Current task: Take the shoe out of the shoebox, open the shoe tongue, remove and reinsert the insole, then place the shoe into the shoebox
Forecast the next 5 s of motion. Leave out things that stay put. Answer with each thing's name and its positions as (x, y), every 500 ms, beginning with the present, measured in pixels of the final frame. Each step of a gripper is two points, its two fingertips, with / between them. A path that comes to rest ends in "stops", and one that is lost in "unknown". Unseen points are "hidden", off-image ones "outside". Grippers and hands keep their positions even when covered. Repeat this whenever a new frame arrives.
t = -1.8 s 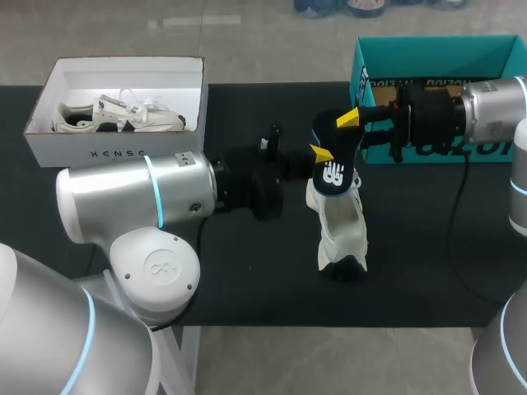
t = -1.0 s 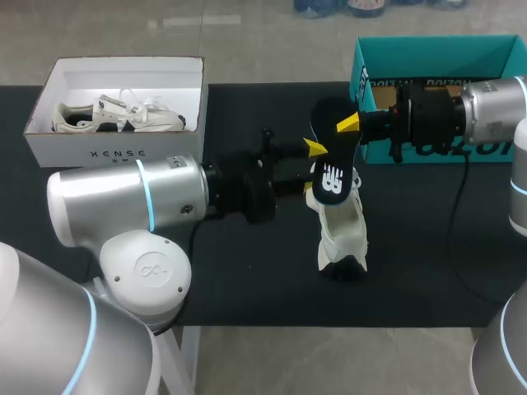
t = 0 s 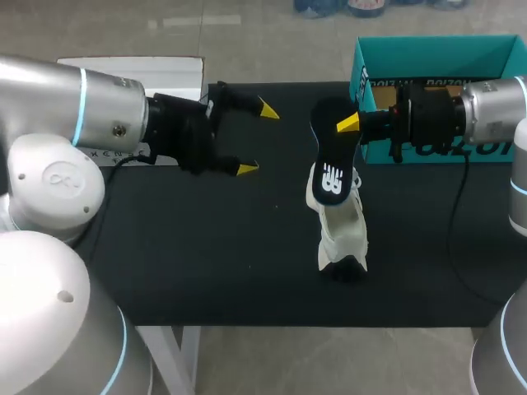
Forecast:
black insole with white logo: (334, 149) (334, 149) (334, 149) (334, 149) (334, 149) (334, 149) (334, 149) (334, 149) (333, 155) (330, 163) (328, 170)
robot's left gripper: (275, 120)/(257, 164) (279, 111)/(254, 154) (277, 104)/(249, 146) (285, 74)/(245, 107) (311, 72)/(264, 96) stops
robot's right gripper: (337, 129)/(337, 132) (337, 129)/(337, 132) (337, 129)/(337, 132) (337, 129)/(337, 132) (337, 129)/(337, 132) (337, 129)/(337, 132) (337, 129)/(337, 132) (337, 129)/(337, 132) (333, 125)/(334, 127) (318, 161)/(319, 163) (334, 157)/(334, 159)

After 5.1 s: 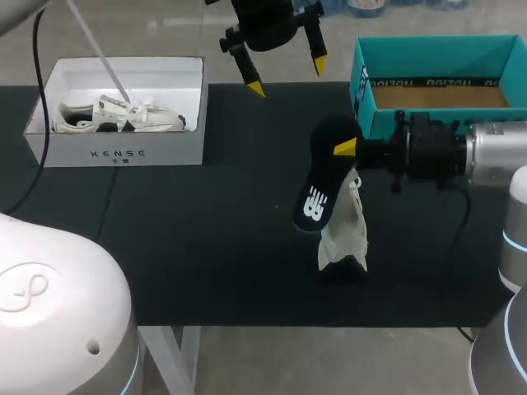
black insole with white logo: (328, 172) (333, 166) (339, 160) stops
robot's left gripper: (314, 74)/(265, 92) (314, 74)/(265, 92) (314, 74)/(265, 92) (320, 81)/(271, 105) (291, 103)/(253, 137) (277, 102)/(251, 142) (275, 103)/(251, 144) (275, 103)/(250, 144) (275, 103)/(250, 144) (293, 123)/(270, 161) (299, 138)/(283, 174)
robot's right gripper: (334, 152)/(334, 155) (340, 142)/(340, 144) (343, 139)/(343, 141) stops

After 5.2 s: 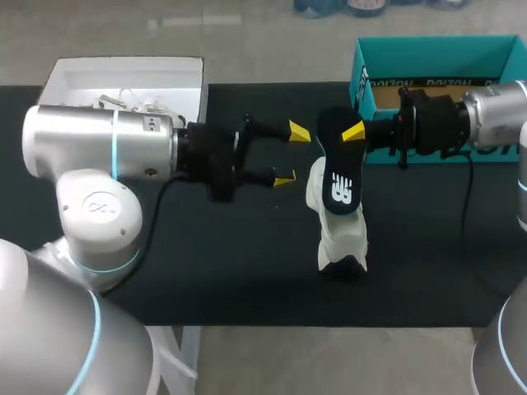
black insole with white logo: (341, 159) (341, 159) (341, 159) (341, 159) (342, 156) (343, 153) (344, 150) (351, 147) (356, 148) (359, 153) (359, 155)
robot's left gripper: (308, 139)/(295, 174) (330, 136)/(321, 172) (332, 147)/(329, 160) (332, 149)/(330, 159) (335, 155)/(335, 156) (337, 151)/(337, 152) (335, 144)/(335, 145) (338, 140)/(338, 142) (348, 141)/(348, 142) (349, 144)/(349, 146) (349, 147)/(348, 149)
robot's right gripper: (343, 139)/(343, 141) (343, 139)/(343, 141) (343, 139)/(343, 141) (343, 139)/(343, 141) (343, 138)/(344, 141) (345, 129)/(346, 145) (396, 111)/(401, 145) (425, 112)/(435, 138) (426, 124)/(439, 143) (449, 166)/(463, 167) (449, 167)/(463, 168)

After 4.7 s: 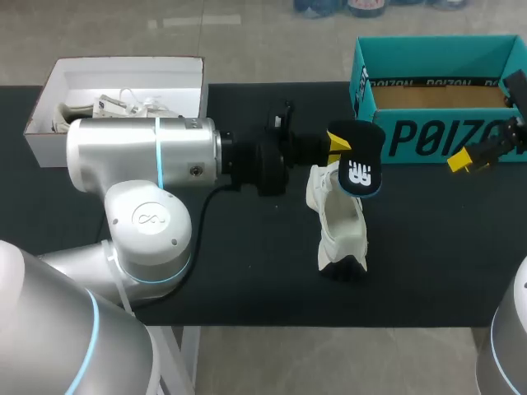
black insole with white logo: (358, 156) (360, 155) (360, 155) (360, 155) (360, 158) (362, 174) (358, 198) (357, 215) (355, 221) (353, 225) (348, 227)
robot's left gripper: (348, 149)/(348, 150) (349, 147)/(349, 149) (349, 147)/(349, 149) (349, 147)/(349, 149) (349, 147)/(349, 149) (352, 167)/(351, 169) (349, 192)/(348, 193) (346, 208)/(345, 209) (343, 215)/(343, 217) (342, 221)/(342, 223) (341, 219)/(340, 221)
robot's right gripper: (450, 167)/(464, 169) (450, 168)/(464, 167) (458, 196)/(470, 184) (467, 217)/(486, 195) (462, 217)/(484, 192) stops

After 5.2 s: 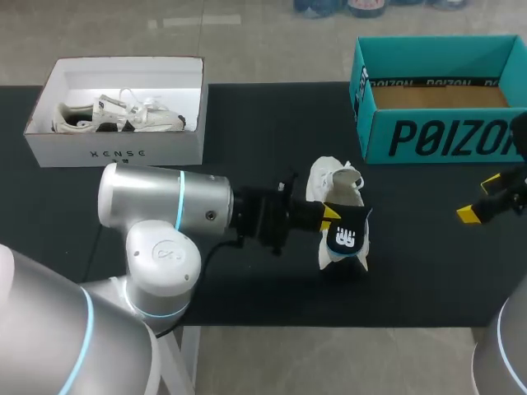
black insole with white logo: (346, 228) (340, 225) (337, 223) (337, 224) (337, 221) (334, 214) (333, 210) (336, 211) (338, 209) stops
robot's left gripper: (339, 220)/(338, 221) (332, 220)/(331, 221) (327, 218)/(326, 222) (334, 201)/(323, 234) (333, 215)/(330, 225) (329, 217)/(328, 218) (330, 217)/(330, 218) (336, 207)/(327, 229) (335, 221)/(333, 225) (330, 214)/(329, 216) (343, 215)/(337, 227)

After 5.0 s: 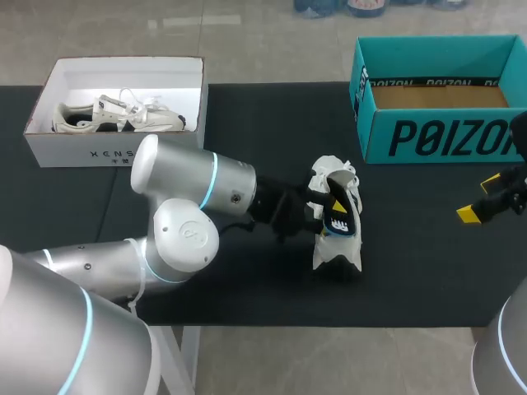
robot's left gripper: (343, 215)/(337, 227) (338, 209)/(330, 226) (338, 221)/(338, 223) (335, 215)/(334, 217) (344, 211)/(336, 227) (340, 198)/(316, 232) (331, 192)/(300, 222) stops

